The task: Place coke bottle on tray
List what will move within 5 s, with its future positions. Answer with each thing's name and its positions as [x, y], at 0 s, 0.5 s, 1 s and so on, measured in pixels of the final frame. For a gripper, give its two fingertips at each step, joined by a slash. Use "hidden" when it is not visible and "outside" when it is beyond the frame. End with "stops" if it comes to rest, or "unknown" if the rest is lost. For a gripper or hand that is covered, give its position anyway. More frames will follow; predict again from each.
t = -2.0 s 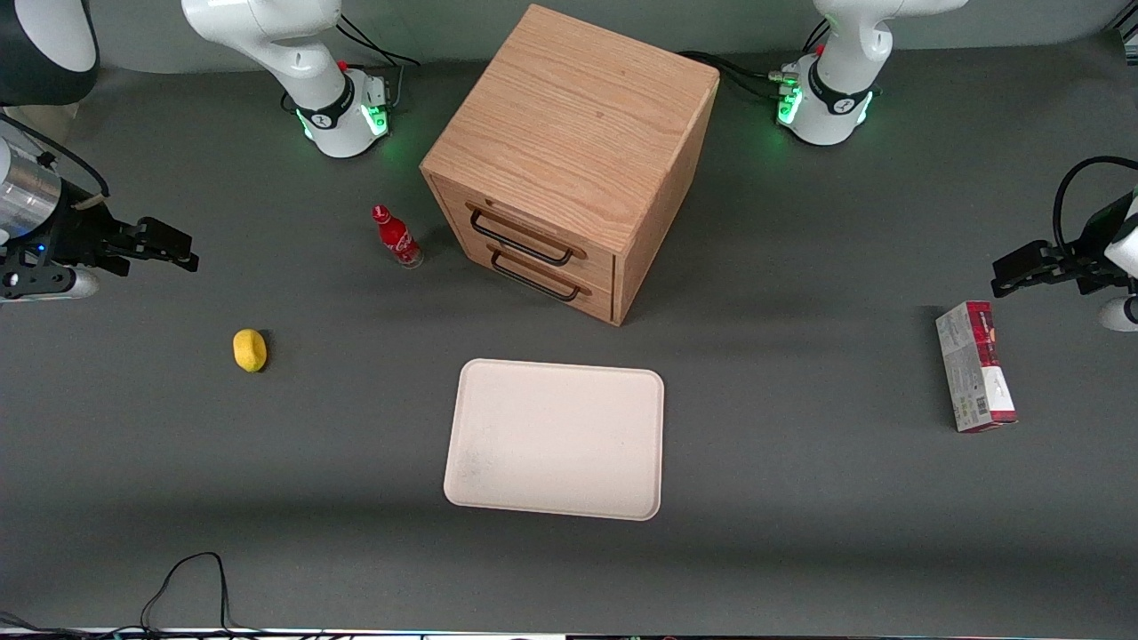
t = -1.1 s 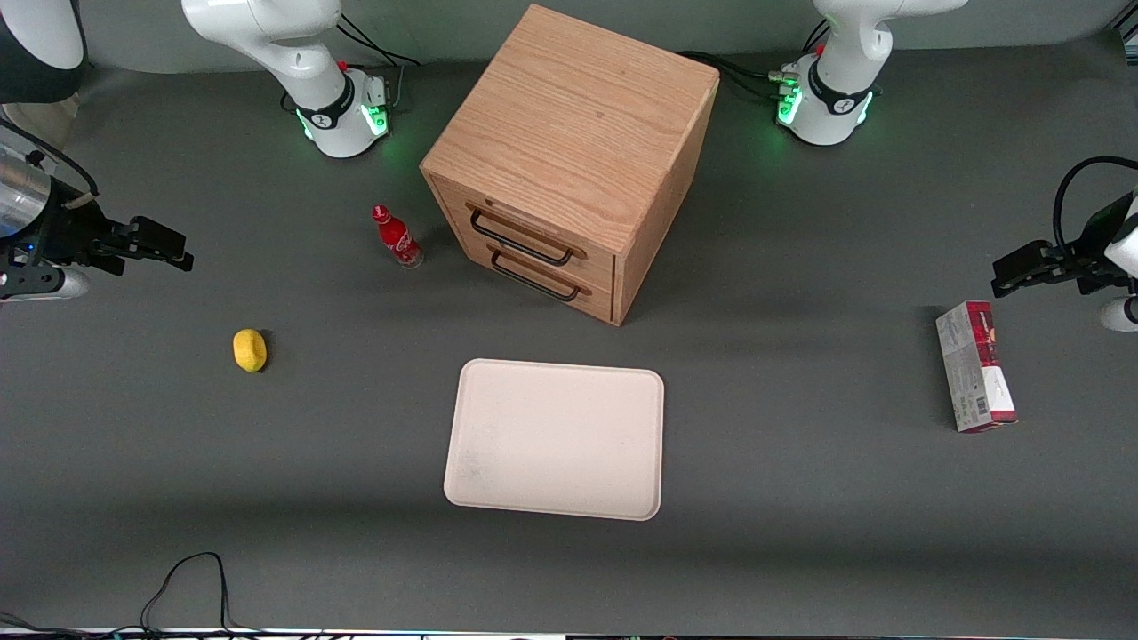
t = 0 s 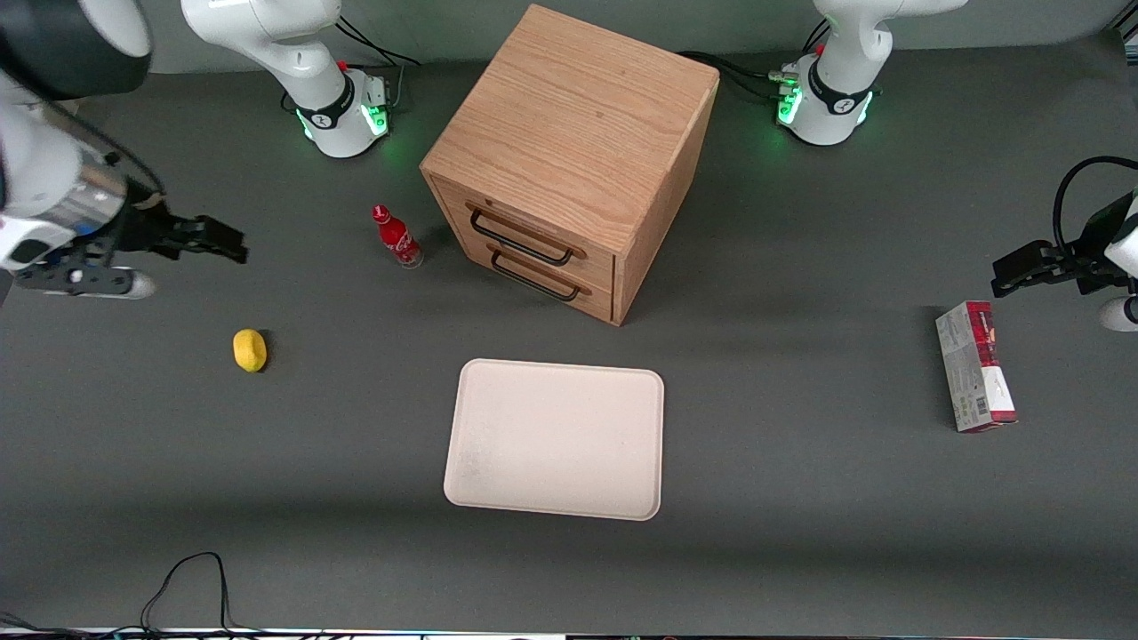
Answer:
red coke bottle: [396, 236] [396, 236] [396, 236] [396, 236] [396, 236] [396, 236] [396, 236] [396, 236] [396, 239] [369, 243] [309, 261]
gripper: [189, 252]/[250, 256] [286, 211]/[347, 219] [293, 188]/[348, 195] [341, 217]/[389, 222] [360, 223]/[406, 227] [363, 226]/[408, 230] [366, 225]/[410, 227] [374, 222]/[398, 223] [378, 222]/[394, 222] [360, 225]/[378, 227] [267, 229]/[290, 232]

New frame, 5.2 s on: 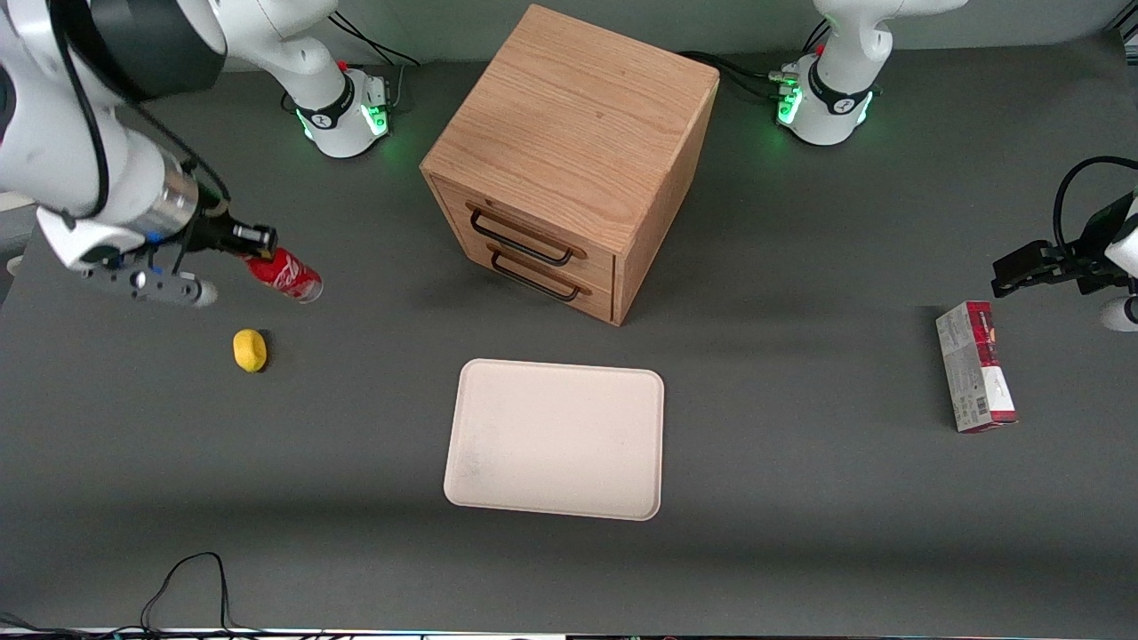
red coke bottle: [283, 272] [318, 343] [367, 378] [416, 411] [461, 441] stops
gripper: [247, 255]/[271, 259] [282, 330]/[305, 335] [382, 419]/[401, 426] [416, 432]/[434, 440] [438, 428]/[457, 435] [440, 431]/[459, 437] [430, 430]/[469, 443] [424, 428]/[474, 445] [408, 412]/[461, 428] [298, 349]/[360, 350] [169, 253]/[231, 247]

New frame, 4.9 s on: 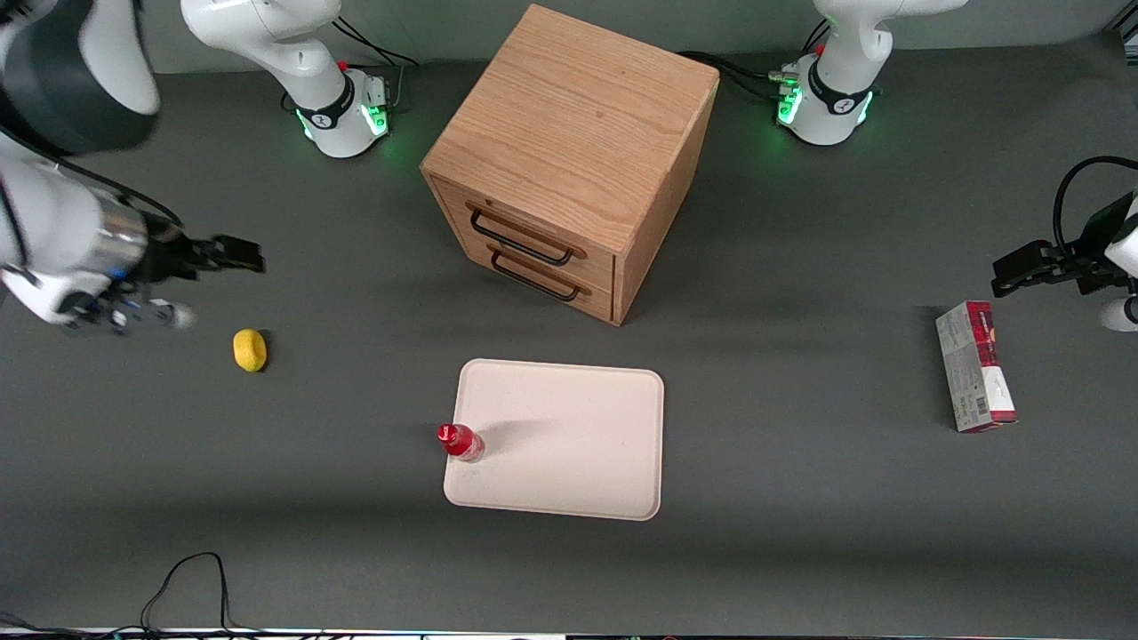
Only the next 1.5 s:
gripper: [200, 273]/[262, 267] [155, 231]/[217, 225] [147, 262]/[210, 257] [134, 263]/[199, 256]

